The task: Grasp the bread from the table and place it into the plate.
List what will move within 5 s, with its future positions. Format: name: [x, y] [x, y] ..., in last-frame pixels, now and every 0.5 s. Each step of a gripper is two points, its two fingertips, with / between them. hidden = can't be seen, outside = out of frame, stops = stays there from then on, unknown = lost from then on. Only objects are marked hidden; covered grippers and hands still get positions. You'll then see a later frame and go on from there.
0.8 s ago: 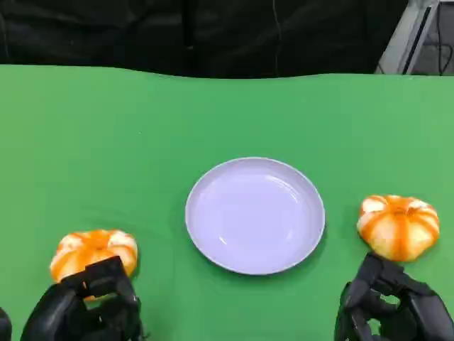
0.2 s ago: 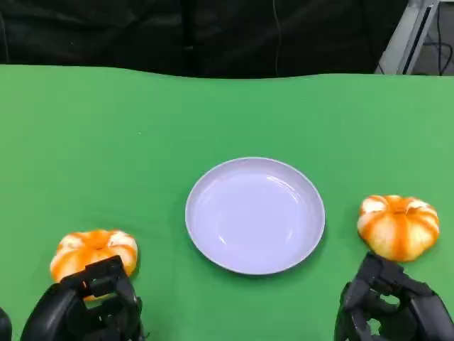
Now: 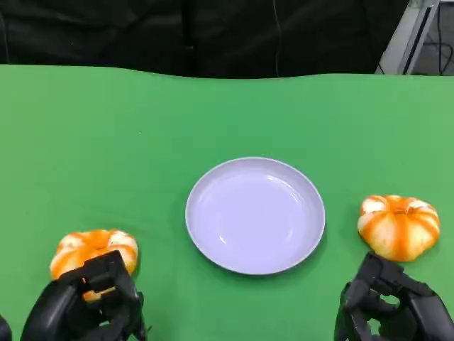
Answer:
round orange-striped bread: [94, 264] [94, 264] [94, 264] [94, 264] [94, 264] [95, 263] [96, 261] [113, 249] [153, 221] [196, 197] [232, 195]
left gripper: [118, 337]/[141, 330] [160, 315]/[167, 261] [132, 303]/[141, 229] [113, 297]/[122, 209] [114, 310]/[122, 230] [114, 309]/[121, 233] [113, 298]/[122, 236] [128, 278]/[138, 228] [168, 248]/[175, 198] [210, 223]/[215, 173] [246, 220]/[252, 174]

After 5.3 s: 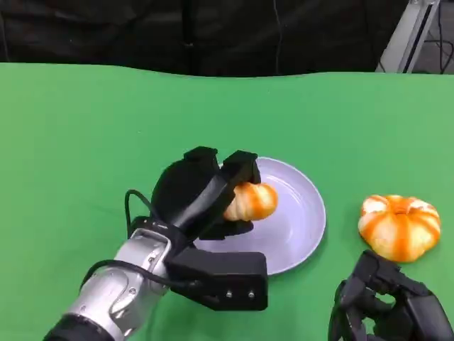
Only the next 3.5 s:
round orange-striped bread: [238, 201] [241, 214] [243, 223] [245, 232] [246, 236] stops
left gripper: [253, 226]/[258, 181] [248, 251]/[265, 190] [251, 243]/[263, 177] [254, 234]/[260, 163] [223, 274]/[230, 210] [176, 332]/[183, 287] [154, 335]/[145, 317] [140, 330]/[130, 313]

